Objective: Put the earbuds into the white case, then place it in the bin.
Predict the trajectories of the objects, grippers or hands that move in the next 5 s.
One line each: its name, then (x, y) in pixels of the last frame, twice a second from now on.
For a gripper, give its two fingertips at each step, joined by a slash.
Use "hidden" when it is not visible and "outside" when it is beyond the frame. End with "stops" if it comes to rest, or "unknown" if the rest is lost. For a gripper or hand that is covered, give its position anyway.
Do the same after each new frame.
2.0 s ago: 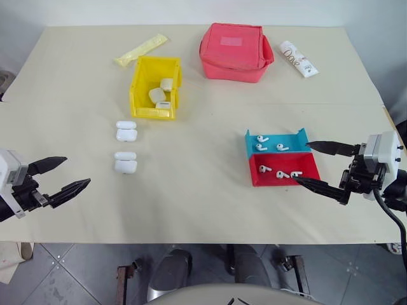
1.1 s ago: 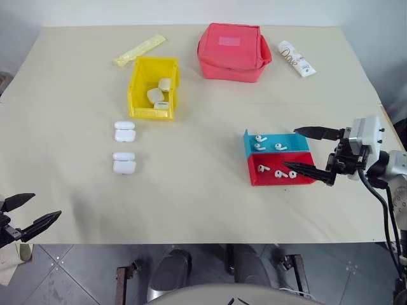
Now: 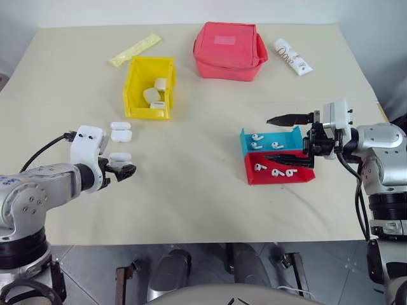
white earbud charging case: (123, 163) (123, 163) (123, 163) (123, 163) (124, 162) (135, 149) (195, 133) (206, 144) (211, 155) (216, 165) (215, 166)
left gripper: (113, 161)/(135, 167) (111, 165)/(139, 169) (112, 165)/(140, 168) (113, 164)/(140, 168) (115, 165)/(136, 166) (125, 150)/(146, 156) (189, 124)/(205, 148) (201, 135)/(215, 161) (207, 144)/(219, 171) (213, 154)/(223, 181) (211, 155)/(222, 182)
right gripper: (266, 121)/(263, 156) (266, 125)/(263, 158) (266, 125)/(263, 159) (266, 126)/(262, 159) (266, 125)/(261, 159) (267, 128)/(260, 161) (289, 135)/(272, 165) (304, 158)/(287, 181) (305, 170)/(292, 189) (307, 182)/(297, 198) (291, 163)/(284, 174)

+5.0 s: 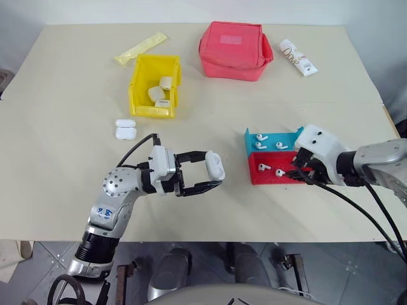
white earbud charging case: (215, 166) (215, 168) (215, 170) (215, 170) (214, 170) (218, 168) (226, 165) (226, 155) (221, 154) stops
white earbud: (280, 173) (280, 173) (280, 173) (280, 173) (280, 173) (272, 165) (242, 144) (228, 140) (223, 142) (220, 140) (222, 138)
left gripper: (211, 155)/(222, 182) (211, 156)/(223, 184) (211, 159)/(223, 186) (211, 158)/(223, 186) (210, 158)/(222, 186) (214, 156)/(225, 184) (224, 152)/(231, 180) (222, 143)/(231, 172) (218, 144)/(228, 172) (216, 145)/(228, 172) (217, 142)/(230, 169)
right gripper: (291, 163)/(284, 174) (282, 163)/(278, 173) (281, 163)/(277, 174) (279, 166)/(276, 176) (279, 171)/(276, 176) (270, 161)/(266, 168) (240, 138)/(237, 147) (226, 134)/(223, 144) (221, 136)/(217, 146) (219, 133)/(215, 143) (221, 132)/(217, 141)

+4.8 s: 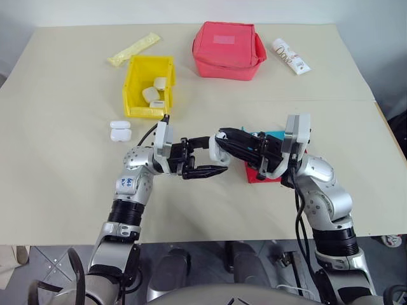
white earbud charging case: (219, 151) (224, 154) (228, 157) (228, 154) (227, 151) (226, 147) (216, 143) (206, 138) (198, 138) (194, 143) (191, 146)
white earbud: (220, 136) (225, 141) (231, 146) (230, 145) (230, 143) (229, 141) (218, 136) (208, 131) (200, 131) (194, 136) (191, 139)
left gripper: (216, 141)/(228, 168) (220, 144)/(232, 171) (225, 147)/(235, 175) (224, 144)/(234, 172) (223, 141)/(233, 169) (221, 137)/(231, 165) (211, 134)/(224, 159) (201, 129)/(215, 153) (193, 130)/(209, 152) (187, 135)/(205, 156) (184, 138)/(203, 159)
right gripper: (219, 130)/(215, 139) (224, 135)/(220, 144) (229, 140)/(226, 149) (230, 137)/(225, 154) (231, 133)/(223, 159) (231, 130)/(222, 163) (267, 125)/(250, 155) (304, 121)/(281, 147) (292, 122)/(273, 142) (269, 122)/(260, 134) (261, 124)/(255, 132)

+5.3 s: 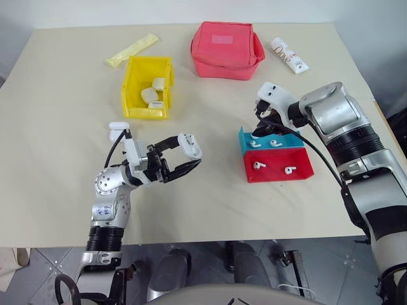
white earbud charging case: (189, 147) (189, 148) (188, 148) (188, 146) (197, 141) (216, 137) (226, 139) (228, 139) (229, 140) stops
white earbud: (190, 140) (189, 141) (188, 141) (188, 139) (198, 134) (219, 130) (231, 131) (233, 131) (233, 133) stops
white earbud: (256, 136) (256, 136) (255, 136) (255, 134) (251, 128) (239, 126) (229, 133) (230, 138) (231, 140) stops
left gripper: (183, 139)/(202, 159) (182, 140)/(201, 161) (182, 140)/(201, 161) (181, 139)/(201, 159) (191, 133)/(209, 154) (211, 129)/(225, 153) (222, 130)/(234, 156) (224, 130)/(236, 156) (224, 132)/(237, 157) (225, 134)/(237, 158) (226, 135)/(239, 158)
right gripper: (257, 126)/(251, 135) (256, 129)/(251, 137) (255, 132)/(251, 139) (254, 131)/(250, 137) (250, 125)/(246, 132) (238, 122)/(234, 130) (230, 129)/(225, 136) (231, 134)/(225, 141) (233, 136)/(227, 143) (233, 138)/(228, 145) (235, 139)/(230, 146)

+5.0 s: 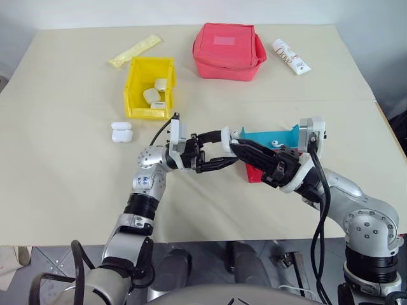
white earbud charging case: (231, 142) (232, 143) (231, 144) (226, 144) (226, 145) (225, 145) (226, 146) (228, 145) (226, 139) (227, 136) (230, 131)
white earbud: (235, 135) (236, 136) (235, 137) (230, 137) (229, 138) (228, 138) (230, 139) (231, 138) (229, 132) (230, 129) (232, 123)
left gripper: (226, 135)/(239, 158) (227, 136)/(240, 159) (227, 137)/(239, 159) (222, 137)/(235, 160) (220, 138)/(234, 161) (219, 137)/(233, 160) (222, 137)/(234, 162) (223, 136)/(234, 162) (221, 131)/(232, 157) (222, 128)/(233, 153) (226, 122)/(235, 146)
right gripper: (235, 139)/(230, 146) (236, 140)/(231, 147) (235, 141)/(230, 149) (230, 141)/(225, 150) (230, 142)/(224, 151) (230, 142)/(224, 151) (238, 137)/(226, 152) (246, 132)/(229, 153) (244, 134)/(228, 154) (247, 132)/(230, 154) (253, 126)/(238, 147)

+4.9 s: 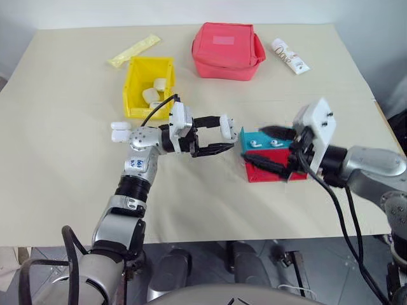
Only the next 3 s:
white earbud charging case: (229, 129) (234, 137) (233, 135) (205, 111) (164, 86) (145, 95) (143, 100)
left gripper: (225, 120)/(235, 145) (231, 128)/(238, 151) (231, 123)/(237, 149) (201, 102)/(212, 125) (157, 81)/(174, 96) (141, 66)/(165, 86) (133, 121)/(146, 148)
right gripper: (258, 129)/(240, 155) (230, 112)/(228, 116) (235, 127)/(233, 131) (264, 121)/(259, 131) (279, 123)/(267, 151) (279, 129)/(265, 155) (286, 137)/(278, 163)

